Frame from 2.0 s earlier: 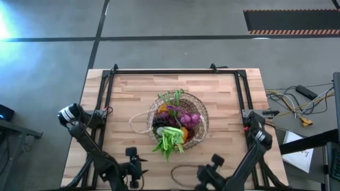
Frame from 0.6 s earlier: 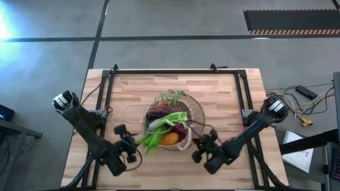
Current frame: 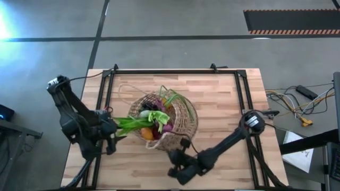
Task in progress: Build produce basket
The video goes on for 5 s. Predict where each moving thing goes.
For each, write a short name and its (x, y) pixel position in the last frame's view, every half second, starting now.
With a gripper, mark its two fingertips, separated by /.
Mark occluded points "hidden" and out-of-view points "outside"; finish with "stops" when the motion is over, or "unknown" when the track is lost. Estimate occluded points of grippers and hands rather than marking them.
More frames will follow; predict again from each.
woven wicker basket: (164, 120) (164, 121) (164, 121) (157, 123) (148, 126) (142, 129) (142, 129) (142, 126) (140, 117) (150, 106) (154, 105)
white and green lettuce: (156, 118) (156, 118) (156, 118) (145, 118) (132, 119) (125, 120) (125, 120) (125, 115) (127, 104) (140, 97) (144, 97)
leafy green celery: (133, 124) (134, 124) (134, 124) (125, 121) (115, 115) (109, 110) (109, 110) (109, 106) (112, 95) (120, 99) (126, 104)
orange vegetable: (147, 133) (147, 133) (147, 133) (139, 131) (128, 130) (120, 129) (120, 129) (120, 125) (122, 115) (135, 109) (140, 112)
robot's left gripper: (125, 129)/(126, 137) (135, 158)/(132, 168) (144, 153)/(143, 164) (149, 135)/(149, 145) (147, 108)/(150, 116) (137, 106)/(138, 114) (115, 163)/(117, 168) (118, 161)/(119, 161) (141, 144)/(141, 144) (168, 132)/(168, 132) (182, 136)/(182, 136)
robot's right gripper: (167, 150)/(167, 150) (200, 158)/(200, 158) (202, 139)/(202, 139) (190, 113)/(190, 113) (182, 127)/(182, 127) (183, 115)/(183, 115) (173, 115)/(173, 115) (164, 113)/(164, 113) (165, 112)/(165, 112) (190, 117)/(190, 117) (199, 127)/(199, 127)

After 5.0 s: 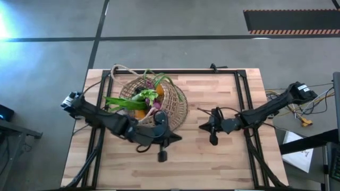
woven wicker basket: (154, 105) (154, 105) (154, 106) (157, 108) (160, 109) stops
white and green lettuce: (144, 97) (144, 97) (143, 97) (149, 101) (154, 104) (153, 104) stops
leafy green celery: (126, 104) (126, 104) (125, 104) (134, 114) (141, 122) (141, 123) (140, 124) (140, 124) (139, 124) (140, 125) (140, 127)
orange vegetable: (140, 112) (140, 112) (140, 112) (149, 118) (156, 124) stops
robot's left gripper: (182, 136)/(182, 136) (141, 127)/(141, 127) (145, 114)/(145, 114) (169, 121)/(169, 121) (175, 123)/(175, 123) (147, 109)/(147, 109) (141, 103)/(141, 103) (137, 101)/(137, 101) (131, 107)/(131, 107) (132, 114)/(132, 114) (133, 118)/(133, 118)
robot's right gripper: (199, 127)/(199, 127) (195, 131)/(195, 131) (193, 136)/(193, 136) (195, 142)/(195, 142) (206, 145)/(206, 145) (219, 138)/(219, 138) (216, 125)/(216, 125) (216, 118)/(216, 118) (215, 116)/(215, 116) (214, 118)/(214, 118) (214, 122)/(214, 122)

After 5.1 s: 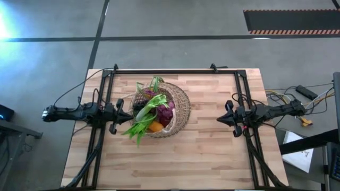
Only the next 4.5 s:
robot's right gripper: (214, 122)/(214, 122) (214, 111)/(214, 110) stops

